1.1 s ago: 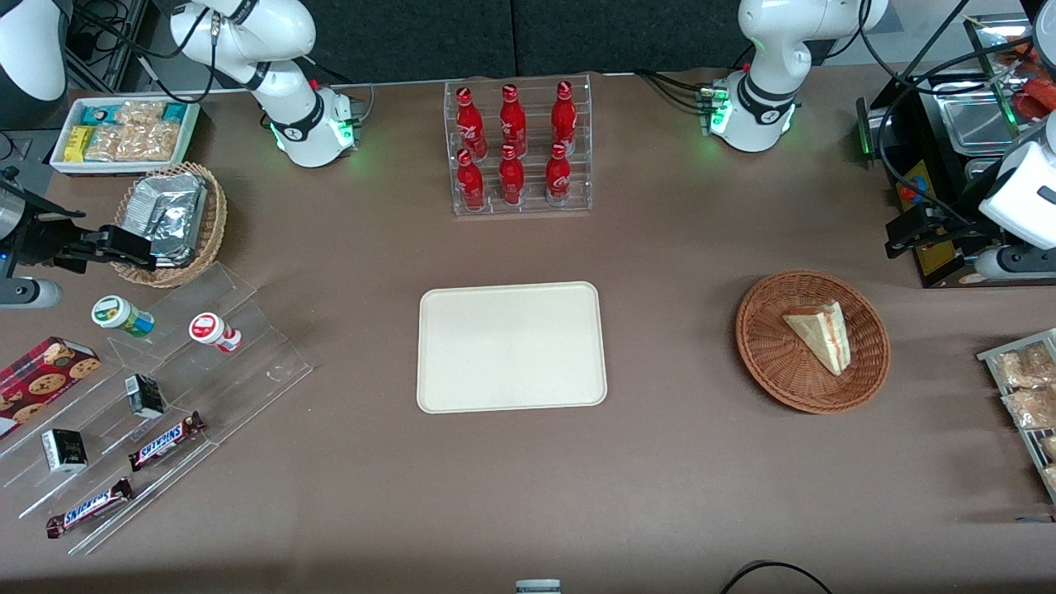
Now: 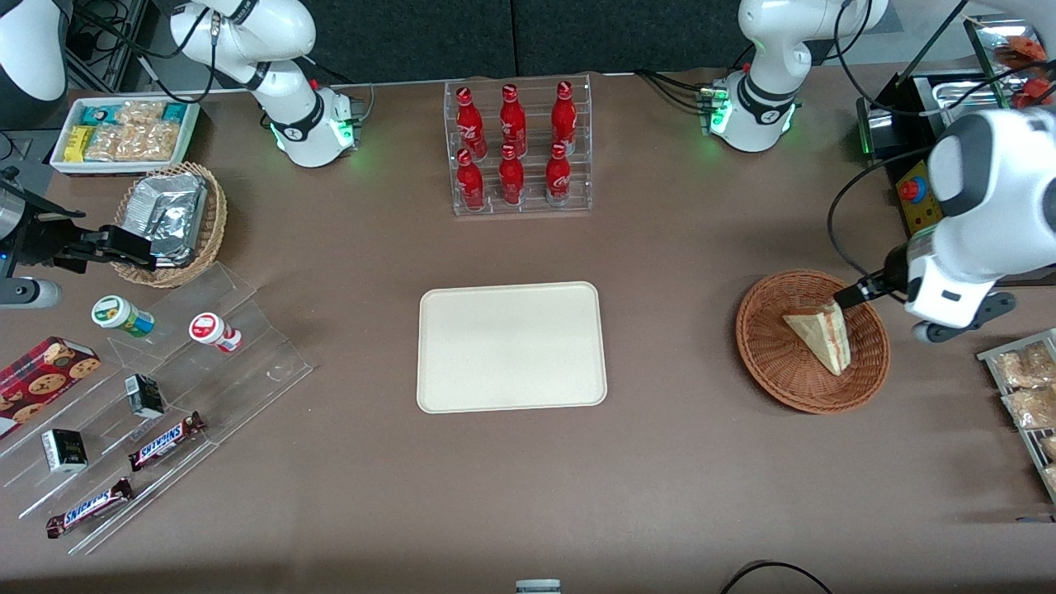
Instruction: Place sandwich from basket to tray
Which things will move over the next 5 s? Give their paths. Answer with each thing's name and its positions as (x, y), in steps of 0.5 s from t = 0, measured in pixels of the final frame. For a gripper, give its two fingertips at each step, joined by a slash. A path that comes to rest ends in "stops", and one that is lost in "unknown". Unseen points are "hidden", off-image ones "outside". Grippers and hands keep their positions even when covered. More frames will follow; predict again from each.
triangular sandwich: (822, 335) (822, 335) (822, 335) (824, 334) (829, 333) (812, 331) (697, 322) (620, 329) (563, 336) (552, 343) (536, 345)
gripper: (839, 301)/(886, 278) (819, 316)/(860, 293) (814, 333)/(852, 310) (803, 338)/(836, 318) (825, 330)/(840, 321) (807, 323)/(817, 317) (691, 317)/(699, 310) (608, 330)/(614, 322) (555, 327)/(562, 320) (537, 323)/(546, 320) (530, 330)/(538, 329)

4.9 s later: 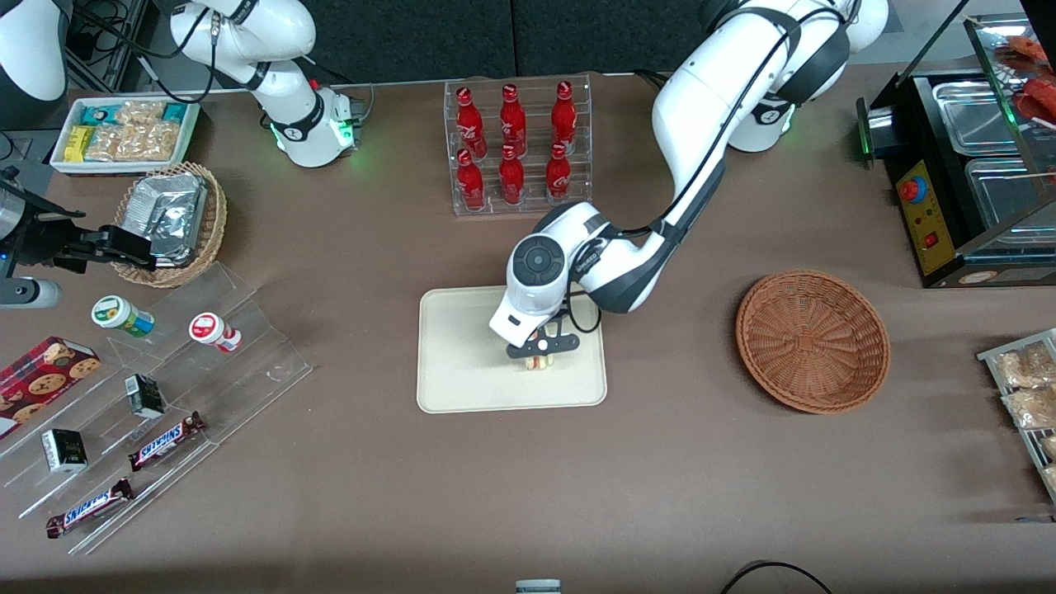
gripper: (530, 325)/(539, 324) (527, 340)/(535, 339) (520, 343)/(545, 341) (517, 350)/(563, 345) (571, 348)/(620, 341) (672, 345)/(724, 342) (785, 307)/(840, 310) (853, 245)/(917, 247) (872, 232)/(940, 231) (874, 233)/(942, 232) (876, 240)/(944, 239)

